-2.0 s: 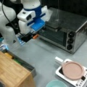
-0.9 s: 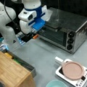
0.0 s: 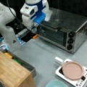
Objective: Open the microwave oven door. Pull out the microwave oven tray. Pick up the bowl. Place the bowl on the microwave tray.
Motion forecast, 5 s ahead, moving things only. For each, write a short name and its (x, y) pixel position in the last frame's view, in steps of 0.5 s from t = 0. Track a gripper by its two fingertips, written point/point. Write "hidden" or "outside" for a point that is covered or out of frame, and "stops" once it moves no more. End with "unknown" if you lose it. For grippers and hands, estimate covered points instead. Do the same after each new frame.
glass oven door with handle: (51, 34) (51, 34) (51, 34) (51, 34) (51, 34) (51, 34) (51, 34) (51, 34) (51, 34) (51, 35) (50, 36)
gripper: (35, 27)/(42, 20) (37, 20)/(45, 14) (41, 18)/(48, 11) (45, 19)/(52, 12) (48, 22)/(55, 15) (49, 23)/(57, 16) (50, 22)/(58, 15) (50, 23)/(57, 17) (51, 26)/(58, 20) (52, 27)/(58, 20) (49, 31)/(54, 22)

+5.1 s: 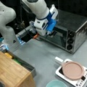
glass oven door with handle: (49, 36) (49, 36) (47, 38) (46, 41) (45, 42) (44, 45) (44, 46) (44, 49) stops
gripper: (48, 32)/(54, 23) (48, 32)/(53, 23) (45, 35)/(50, 25) (43, 39)/(47, 28) (42, 43)/(46, 33) (41, 49)/(44, 38) (41, 49)/(44, 39) (39, 52)/(43, 42) (40, 50)/(43, 40) (44, 40)/(46, 29) (46, 38)/(46, 27)

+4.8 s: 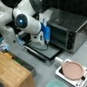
gripper: (45, 38)/(46, 27) (47, 38)/(46, 28) (49, 39)/(47, 29) (49, 39)/(47, 30) (50, 40)/(47, 31) (51, 39)/(47, 30) (53, 37)/(49, 28) (53, 38)/(50, 29) (54, 38)/(51, 29) (54, 36)/(51, 30) (53, 34)/(52, 33)

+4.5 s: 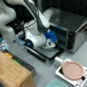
metal oven tray: (56, 33) (56, 33) (56, 34) (56, 34) (55, 35) (54, 36) (53, 37) (53, 37) (53, 38) (53, 38) (52, 38)
gripper: (54, 36)/(51, 30) (53, 34)/(52, 33) (53, 35)/(52, 33) (52, 36)/(51, 34) (51, 37)/(50, 35) (49, 38)/(49, 36) (48, 39)/(47, 37) (48, 39)/(47, 38) (47, 40)/(47, 38) (47, 40)/(46, 38) (47, 42)/(46, 37)

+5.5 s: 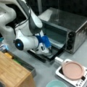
gripper: (48, 44)/(45, 35) (47, 45)/(45, 35) (46, 43)/(44, 33) (44, 42)/(44, 31) (42, 39)/(44, 28) (39, 36)/(43, 26) (39, 35)/(44, 25) (40, 38)/(46, 28) (41, 42)/(48, 32) (47, 47)/(54, 37) (48, 54)/(55, 43)

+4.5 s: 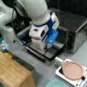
gripper: (47, 47)/(54, 37) (48, 54)/(55, 43) (44, 65)/(53, 54) (42, 75)/(52, 62) outside/(49, 79) outside/(51, 86) outside outside outside outside outside

